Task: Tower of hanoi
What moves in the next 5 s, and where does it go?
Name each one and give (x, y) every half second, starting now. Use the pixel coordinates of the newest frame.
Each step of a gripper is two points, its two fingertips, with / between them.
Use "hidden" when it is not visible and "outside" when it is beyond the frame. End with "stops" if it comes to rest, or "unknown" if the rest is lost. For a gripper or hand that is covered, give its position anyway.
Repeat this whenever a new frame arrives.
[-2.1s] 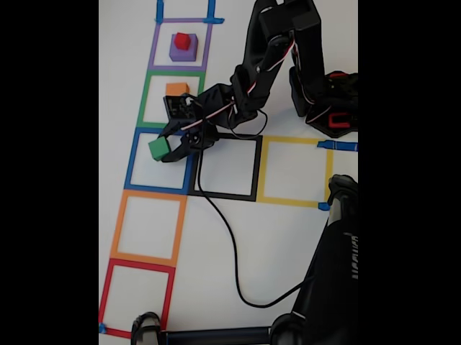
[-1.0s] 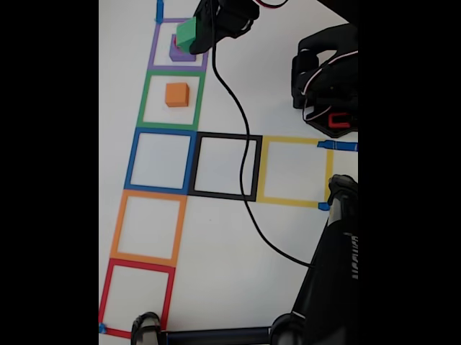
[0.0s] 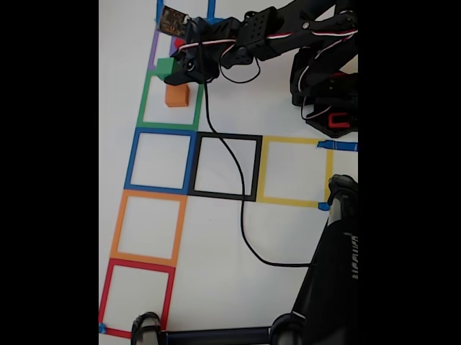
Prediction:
green cube: (166, 70) (173, 77) (179, 83) (179, 85) stops
black robot gripper: (166, 80)/(171, 58) (172, 87)/(177, 65) (177, 94)/(183, 72) (177, 96)/(182, 74) (175, 97)/(179, 74) (171, 106)/(175, 74) (175, 87)/(179, 63) (186, 48)/(190, 34) (198, 20)/(201, 7) (197, 21)/(203, 6) (180, 43)/(194, 22)

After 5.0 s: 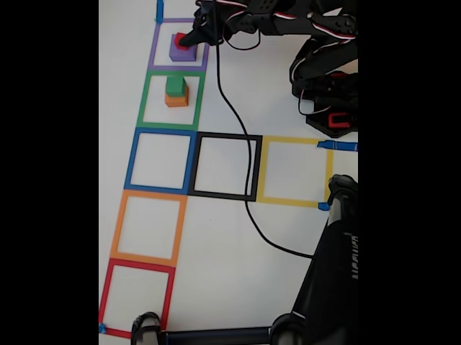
small red cube: (182, 41) (182, 41) (182, 41) (180, 41) (176, 40) (173, 40) (176, 27) (173, 29) (169, 54) (167, 73) (169, 74)
black robot gripper: (180, 43)/(194, 22) (175, 50)/(191, 22) (175, 57)/(189, 30) (174, 56)/(186, 33) (172, 52)/(182, 32) (169, 48)/(179, 32) (176, 38)/(181, 19) (174, 40)/(178, 20) (170, 65)/(173, 44) (165, 82)/(169, 63) (166, 83)/(171, 65)

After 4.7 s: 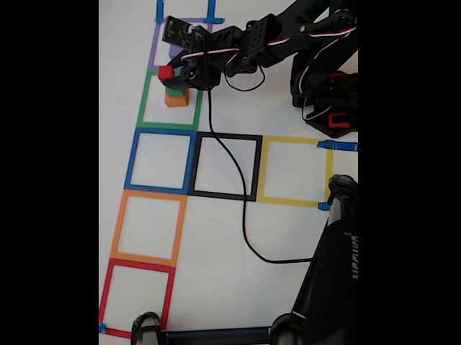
small red cube: (166, 75) (171, 74) (174, 75) stops
black robot gripper: (164, 83)/(169, 65) (168, 82)/(173, 65) (171, 84)/(175, 67) (172, 88)/(176, 69) (170, 95)/(174, 68) (166, 102)/(171, 67) outside outside (191, 33)/(208, 1) (180, 44)/(202, 7) (174, 50)/(197, 10)

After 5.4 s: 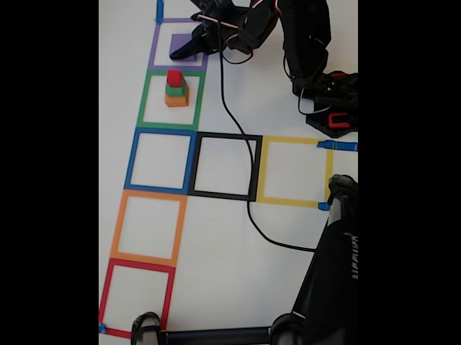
large purple cube: (184, 47) (184, 47) (184, 47) (184, 47) (184, 47) (183, 47) (182, 47) (177, 46) (157, 17) (152, 2) (170, 25)
black robot gripper: (170, 57)/(191, 17) (170, 62)/(189, 22) (170, 66)/(188, 27) (173, 66)/(191, 29) (174, 62)/(191, 31) (174, 61)/(190, 32) (174, 61)/(188, 34) (170, 58)/(185, 30) (151, 29)/(165, 6) (146, 15)/(159, 0) (166, 45)/(171, 7)

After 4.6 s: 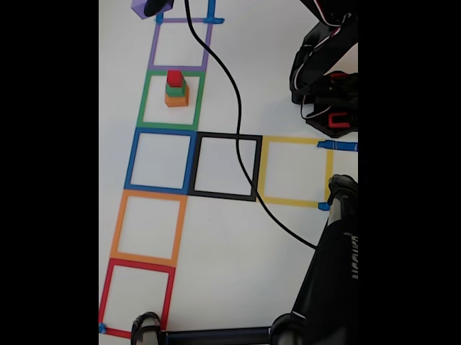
large purple cube: (151, 0) (174, 32) (160, 106) (158, 132) (158, 152) (164, 152) (163, 153) (161, 151) (163, 153) stops
black robot gripper: (146, 13)/(158, 0) (171, 53)/(174, 9) (163, 124)/(158, 86) (161, 148)/(155, 113) (161, 167)/(154, 135) (167, 167)/(160, 137) (166, 168)/(159, 137) (166, 166)/(158, 135) (161, 159)/(154, 133) (164, 138)/(158, 119) (196, 69)/(195, 57)

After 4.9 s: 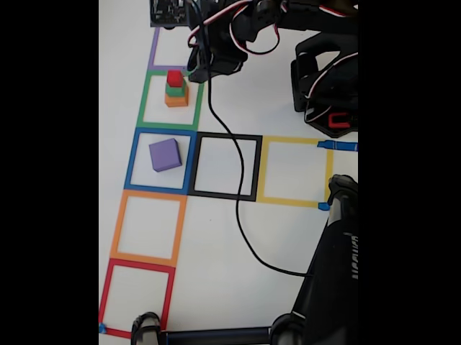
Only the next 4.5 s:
black robot gripper: (190, 78)/(189, 67) (217, 29)/(218, 17) (199, 45)/(201, 33) (178, 72)/(183, 48) (172, 82)/(178, 54) (169, 88)/(176, 59) (170, 89)/(176, 62) (170, 91)/(176, 66) (171, 90)/(176, 67) (172, 87)/(176, 68)

